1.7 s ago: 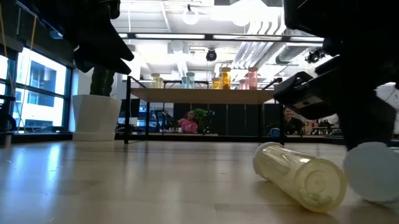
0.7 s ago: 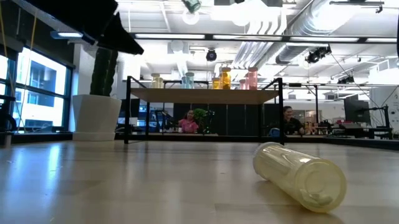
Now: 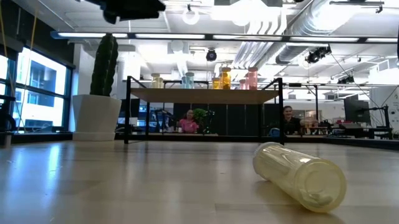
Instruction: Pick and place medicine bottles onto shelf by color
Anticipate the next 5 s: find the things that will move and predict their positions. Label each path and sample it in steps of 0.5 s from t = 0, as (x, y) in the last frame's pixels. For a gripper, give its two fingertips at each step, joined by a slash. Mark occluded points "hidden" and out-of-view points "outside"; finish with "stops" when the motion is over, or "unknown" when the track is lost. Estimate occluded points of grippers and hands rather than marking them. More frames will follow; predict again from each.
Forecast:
blue medicine bottle: hidden hidden hidden hidden (182, 0) (181, 1) (177, 13) (170, 39) (168, 50) stops
robot's left gripper: (158, 15)/(164, 10) (174, 8)/outside outside outside outside outside (179, 17)/(180, 15) (169, 48)/(171, 47) (167, 59)/(169, 58) (168, 59)/(169, 58) (170, 54)/(171, 53)
robot's right gripper: outside outside outside outside outside outside (171, 4)/(175, 14) (186, 16)/(192, 23) (176, 23)/(179, 30) (167, 37)/(170, 44) (166, 38)/(168, 43)

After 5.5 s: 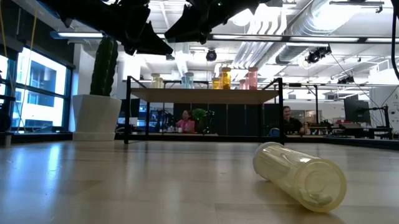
blue medicine bottle: (171, 47) (174, 45) (193, 16) (189, 46) (191, 53) (206, 72) (196, 62) (185, 52) (186, 71) (187, 80) (187, 80)
robot's left gripper: (170, 53)/(172, 52) (170, 54)/(173, 51) (168, 48)/(171, 44) (162, 43)/(165, 39) (161, 45)/(164, 42) stops
robot's right gripper: (166, 37)/(167, 41) (169, 37)/(170, 40) (188, 10)/(191, 13) (182, 46)/(185, 48) (185, 46)/(188, 49) (200, 60)/(200, 62) (190, 37)/(191, 40) (181, 40)/(184, 43) (182, 62)/(185, 64) (182, 70)/(184, 72) (182, 72)/(185, 74)

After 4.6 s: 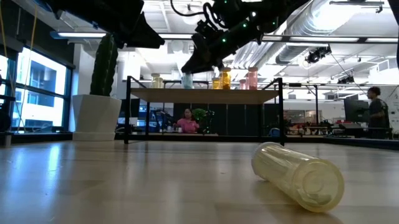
robot's left gripper: (160, 46)/(164, 43) (160, 46)/(164, 43) (160, 46)/(164, 43) (160, 46)/(164, 43) (160, 46)/(164, 43) (160, 44)/(163, 40) (159, 32)/(160, 23) (144, 1)/outside outside (131, 10)/outside (132, 13)/outside
robot's right gripper: (182, 71)/(185, 73) (182, 72)/(185, 74) (182, 72)/(186, 74) (180, 67)/(185, 69) (187, 60)/(191, 63) (204, 58)/(206, 63) (216, 68)/(220, 72) (224, 53)/(232, 64) (243, 27)/(255, 48) (258, 51)/(280, 75) (274, 82)/(308, 115)

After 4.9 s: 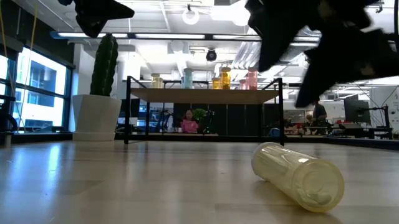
yellow medicine bottle: (296, 175) (299, 176) (307, 174) (312, 172) (241, 102) (161, 21) (140, 7) (132, 10) (126, 12) (123, 11) (126, 14)
robot's left gripper: (133, 12)/outside (131, 16)/outside (129, 20)/(123, 3) (127, 26)/(121, 9) (124, 25)/(115, 7) (114, 17)/outside (118, 15)/outside (126, 9)/outside (126, 10)/outside (123, 6)/outside (124, 7)/outside
robot's right gripper: (266, 70)/(298, 102) (265, 120)/(307, 155) (286, 175)/(329, 200) (336, 193)/(358, 204) (269, 128)/(279, 137) (150, 3)/(159, 14) (130, 12)/(137, 21) (128, 18)/(135, 26) (124, 13)/(131, 21) (122, 11)/(129, 20) (123, 12)/(133, 25)

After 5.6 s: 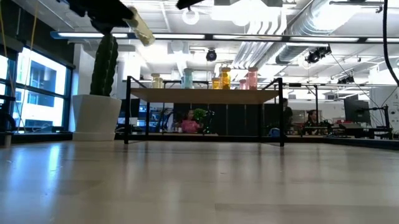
yellow medicine bottle: (139, 26) (147, 31) (148, 45) (152, 70) (152, 77) stops
robot's left gripper: (137, 22)/(132, 16) (147, 25)/(148, 23) (147, 36)/(149, 34) (151, 66)/(152, 65) (149, 73)/(151, 72) (149, 74)/(151, 72) (149, 74)/(151, 73) (148, 74)/(151, 73) (148, 67)/(150, 66) (139, 38)/(141, 35) (131, 42)/(133, 37)
robot's right gripper: outside/(176, 10) (208, 21)/(214, 24) (229, 41)/(234, 40) (234, 46)/(239, 44) (234, 46)/(239, 44) (234, 46)/(238, 44) (234, 46)/(238, 44) (234, 46)/(238, 44) (235, 46)/(238, 44) (249, 26)/(253, 27) (282, 41)/(287, 44)

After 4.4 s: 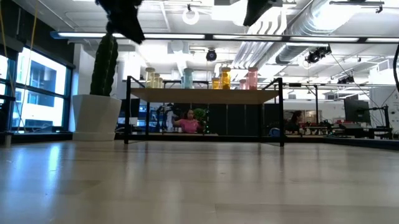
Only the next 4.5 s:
robot's left gripper: (141, 46)/(144, 43) (132, 35)/(134, 31) (128, 56)/(127, 50) (120, 65)/(118, 59) (118, 67)/(115, 60) (117, 68)/(114, 62) (117, 72)/(114, 67) stops
robot's right gripper: (243, 28)/(247, 28) (277, 39)/(282, 42) (298, 57)/(299, 61) (309, 53)/(311, 59) (308, 71)/(309, 78) (308, 69)/(308, 76) stops

